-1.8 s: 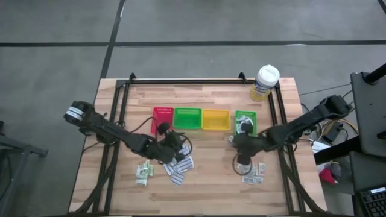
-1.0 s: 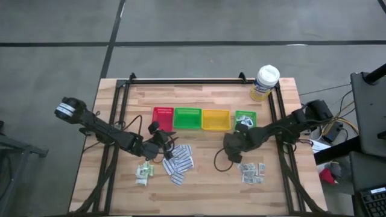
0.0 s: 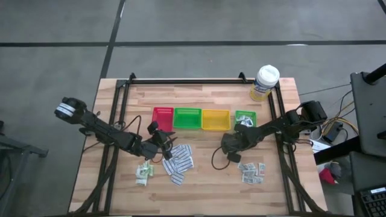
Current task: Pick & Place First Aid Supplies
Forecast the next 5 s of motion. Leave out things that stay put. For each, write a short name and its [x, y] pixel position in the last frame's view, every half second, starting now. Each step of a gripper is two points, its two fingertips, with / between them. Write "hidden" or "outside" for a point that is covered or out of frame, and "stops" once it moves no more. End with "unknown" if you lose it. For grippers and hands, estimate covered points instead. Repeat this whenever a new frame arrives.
robot's left gripper: [176, 132]/[178, 137] [175, 133]/[177, 137] [175, 133]/[178, 137] [176, 133]/[178, 138] [176, 133]/[178, 138] [176, 134]/[178, 138] [176, 134]/[178, 138] [176, 134]/[179, 139] [177, 136]/[179, 141] [176, 144]/[177, 149] [171, 157]/[171, 162]
robot's right gripper: [232, 143]/[232, 143] [232, 148]/[232, 148] [246, 127]/[246, 127] [244, 130]/[244, 130] [244, 127]/[244, 127] [243, 127]/[244, 123] [245, 126]/[245, 126] [244, 124]/[244, 124] [246, 144]/[246, 144] [254, 167]/[254, 167] [234, 176]/[234, 176]

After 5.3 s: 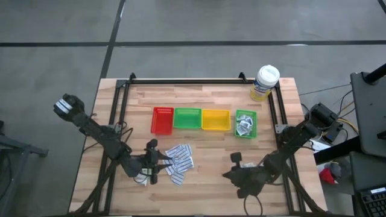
robot's left gripper: [172, 159]/[173, 165] [164, 156]/[165, 160] [149, 161]/[151, 165] [147, 163]/[149, 166] [147, 164]/[149, 167] [146, 164]/[148, 167] [145, 166]/[147, 169] [141, 166]/[143, 169] [138, 165]/[141, 167] [137, 165]/[140, 167] [137, 166]/[138, 170]
robot's right gripper: [223, 175]/[223, 175] [208, 163]/[208, 163] [200, 154]/[200, 154] [213, 144]/[213, 144] [231, 146]/[231, 146] [239, 141]/[239, 141] [239, 135]/[239, 135] stops

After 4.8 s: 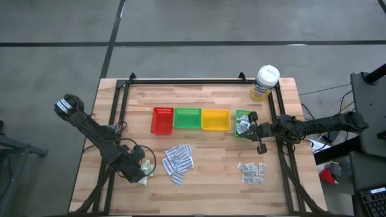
robot's left gripper: [137, 166]/[139, 170] [137, 165]/[137, 169] [141, 162]/[141, 166] [141, 163]/[140, 168] [136, 164]/[136, 168] [142, 168]/[141, 172] [143, 167]/[142, 171] [143, 167]/[142, 171] [142, 166]/[141, 170] [141, 166]/[141, 168] [137, 162]/[137, 162]

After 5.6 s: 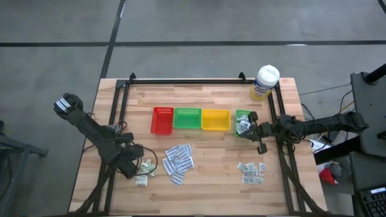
pale green bandage packet: hidden hidden [156, 165] [161, 157] [169, 145] [174, 137] hidden hidden hidden hidden [184, 118]
robot's left gripper: [138, 154]/[138, 154] [157, 144]/[157, 144] [161, 159]/[161, 159] [151, 163]/[151, 163] [167, 145]/[167, 145] [181, 131]/[181, 131] [184, 112]/[184, 112] [186, 110]/[186, 110] [185, 113]/[185, 113] [185, 113]/[185, 114] [184, 107]/[185, 112]

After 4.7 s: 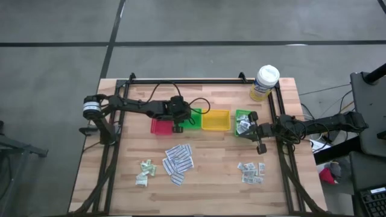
robot's left gripper: [185, 112]/[186, 114] [182, 107]/[183, 113] [169, 138]/[170, 143] [151, 163]/[154, 168] [142, 171]/[144, 177] [143, 183]/[145, 189] [139, 184]/[140, 190] [138, 184]/[139, 190] [140, 184]/[142, 190] [140, 184]/[141, 190] [139, 188]/[139, 188]

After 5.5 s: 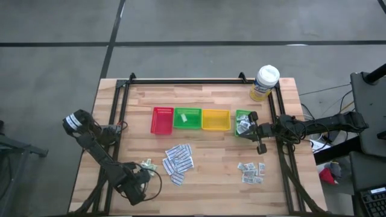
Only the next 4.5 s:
pale green bandage packet: hidden hidden hidden [165, 152] [176, 133] [179, 120] hidden hidden hidden hidden
pale green bandage packet: [142, 183] [144, 186] [146, 189] stops
robot's left gripper: [139, 189]/[139, 189] [137, 183]/[137, 183] [150, 174]/[150, 174] [163, 152]/[163, 152] [175, 130]/[175, 130] [178, 115]/[178, 115] [187, 111]/[187, 111] [191, 109]/[191, 109] [188, 117]/[188, 117] [188, 117]/[188, 117]

